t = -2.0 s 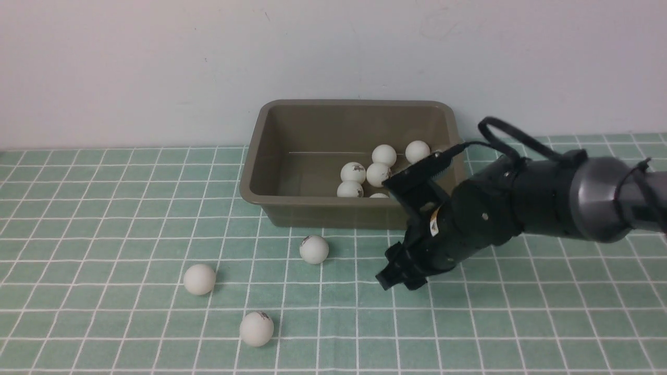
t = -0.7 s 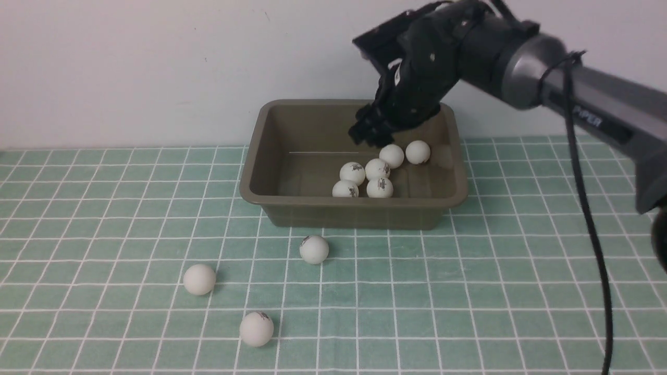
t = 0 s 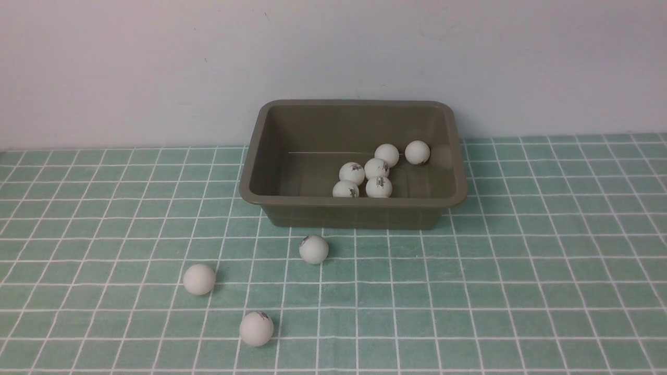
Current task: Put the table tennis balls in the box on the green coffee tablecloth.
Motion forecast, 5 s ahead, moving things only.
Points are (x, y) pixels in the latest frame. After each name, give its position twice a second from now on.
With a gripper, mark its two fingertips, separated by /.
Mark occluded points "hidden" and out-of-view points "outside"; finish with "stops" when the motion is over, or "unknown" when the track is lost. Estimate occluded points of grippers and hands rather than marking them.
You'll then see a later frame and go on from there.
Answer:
white table tennis ball: (199, 279) (199, 279) (199, 279) (199, 279) (199, 279) (199, 279) (199, 279) hidden hidden (281, 127) (309, 171)
robot's left gripper: outside outside outside outside (127, 176)/(146, 179) (195, 198)/(231, 213) (198, 228)/(233, 242) (206, 251)/(227, 260) (230, 119)/(251, 127) (306, 109)/(326, 120) (321, 118)/(349, 138)

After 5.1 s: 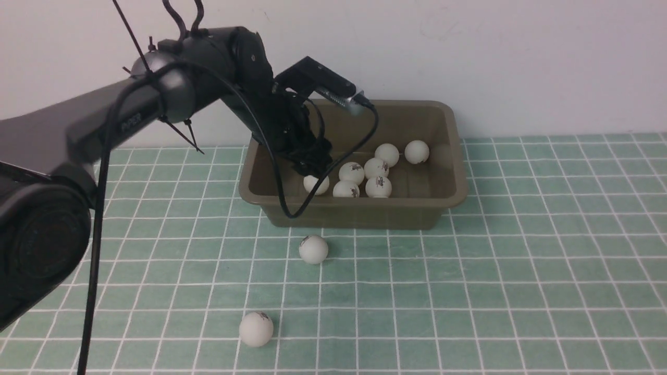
white table tennis ball: (377, 171) (377, 171) (377, 171) (377, 171) (377, 171) (377, 171) (377, 171) (377, 171) (382, 170) (396, 173) (411, 180)
white table tennis ball: (316, 182) (328, 169) (329, 168) (328, 171) (327, 177) (323, 187) (323, 194) stops
white table tennis ball: (256, 328) (256, 328) (256, 328) (256, 328) (256, 328) (254, 331) hidden hidden (310, 172) hidden hidden
robot's left gripper: (312, 113)/(342, 133) (284, 127)/(324, 139) (241, 233)/(276, 250) (254, 264)/(288, 280) (264, 279)/(298, 293) (264, 305)/(288, 315) (296, 206)/(319, 217) (339, 106)/(360, 120) (329, 107)/(364, 125) (298, 163)/(335, 176) (309, 204)/(348, 213)

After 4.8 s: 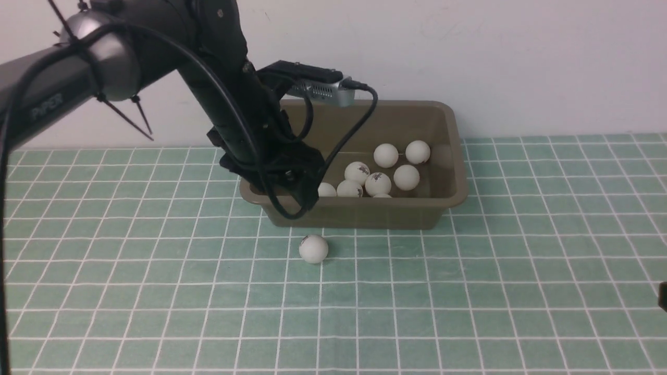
white table tennis ball: (406, 177) (419, 183) (415, 176) stops
white table tennis ball: (314, 249) (314, 249) hidden hidden hidden (315, 293) hidden hidden hidden (291, 155) (293, 150)
robot's left gripper: (288, 240)/(326, 252) (323, 211)/(359, 222) (322, 216)/(356, 229) (339, 215)/(367, 226) (337, 258)/(359, 270) (350, 120)/(372, 138) (366, 74)/(386, 92) (332, 110)/(356, 118) (320, 86)/(358, 98) outside (196, 23)/(196, 23)

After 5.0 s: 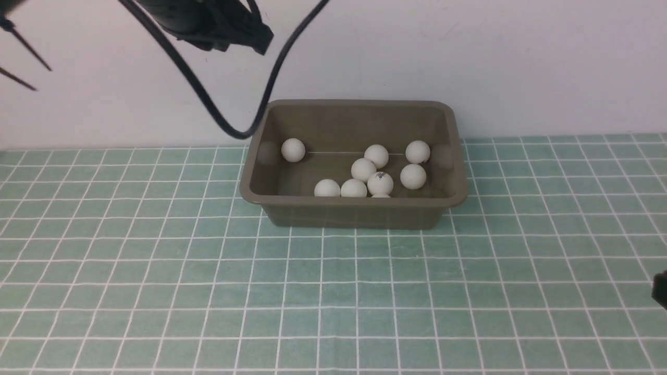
robot's left gripper: (196, 23)/(196, 23) (159, 129)/(159, 129) (46, 159)/(46, 159) outside outside outside stops

